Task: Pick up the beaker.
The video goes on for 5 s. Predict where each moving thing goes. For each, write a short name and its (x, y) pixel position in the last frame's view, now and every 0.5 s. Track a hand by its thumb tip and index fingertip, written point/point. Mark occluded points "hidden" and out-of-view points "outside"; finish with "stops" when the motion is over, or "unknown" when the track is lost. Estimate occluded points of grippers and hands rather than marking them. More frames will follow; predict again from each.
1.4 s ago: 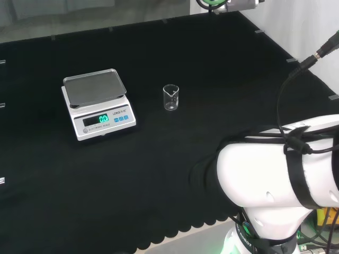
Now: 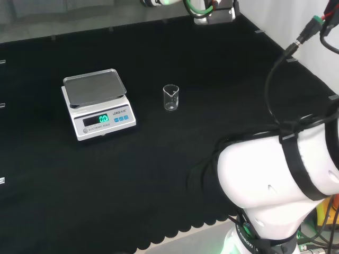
white robot hand: (195, 20)/(142, 1) (194, 33)/(143, 14) (191, 46)/(143, 29) (188, 56)/(144, 42) (187, 65)/(146, 53) (187, 75)/(147, 63) (186, 84)/(149, 74) (185, 90)/(148, 82) (182, 97)/(148, 90) (180, 103)/(149, 97) (180, 106)/(153, 103)

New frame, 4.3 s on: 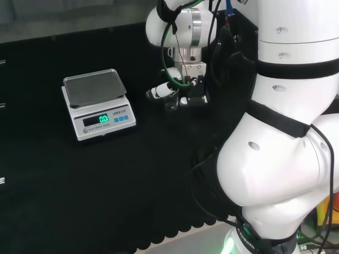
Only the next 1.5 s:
white robot hand: (181, 102)/(147, 95) (180, 105)/(151, 101) (180, 107)/(155, 106) (179, 109)/(160, 108)

